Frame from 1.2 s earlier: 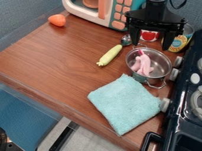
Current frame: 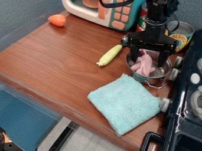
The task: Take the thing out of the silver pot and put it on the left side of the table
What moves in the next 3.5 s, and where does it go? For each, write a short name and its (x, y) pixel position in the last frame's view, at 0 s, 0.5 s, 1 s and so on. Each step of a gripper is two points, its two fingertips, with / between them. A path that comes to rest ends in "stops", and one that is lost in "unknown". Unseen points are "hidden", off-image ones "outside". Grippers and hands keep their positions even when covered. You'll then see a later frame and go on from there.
pink plush toy: (143, 64) (146, 65) (143, 64) (123, 49) (87, 33) (57, 31) (48, 35) (45, 37)
black robot gripper: (134, 62)/(159, 67) (141, 62)/(155, 64) (139, 60)/(148, 61) (119, 43)/(127, 43) (81, 26)/(89, 26) (50, 27)/(58, 25) (40, 31)/(49, 29) (35, 33)/(53, 28)

